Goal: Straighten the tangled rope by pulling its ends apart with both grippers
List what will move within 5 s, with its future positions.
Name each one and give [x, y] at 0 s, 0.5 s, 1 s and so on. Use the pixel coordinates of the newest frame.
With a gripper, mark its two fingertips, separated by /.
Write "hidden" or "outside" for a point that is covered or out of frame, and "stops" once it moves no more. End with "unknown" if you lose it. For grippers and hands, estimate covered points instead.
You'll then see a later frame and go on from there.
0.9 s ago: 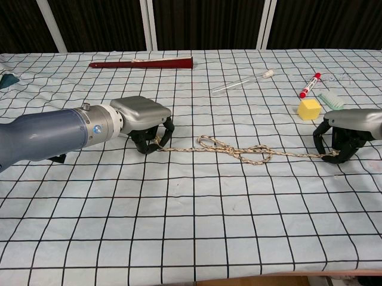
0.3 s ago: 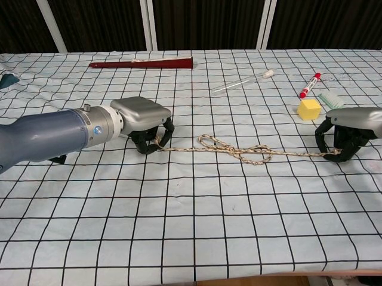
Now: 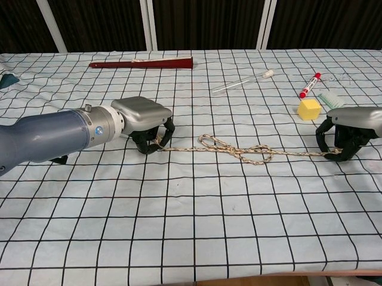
beige braided rope: [242, 151] [242, 150] [243, 129] [238, 111] [227, 126] [219, 115] [215, 121] [216, 134] stops
left gripper: [162, 145]/[158, 148] [162, 141]/[158, 144] [146, 112]/[142, 115] [101, 92]/[97, 94] [77, 90]/[73, 93] [66, 93]/[62, 95] [59, 105]/[54, 107] [61, 115]/[57, 118] [75, 107]/[57, 127] [84, 56]/[62, 95] outside
right gripper: [325, 152]/[327, 156] [325, 148]/[327, 153] [340, 135]/[342, 139] outside outside outside outside outside outside outside outside

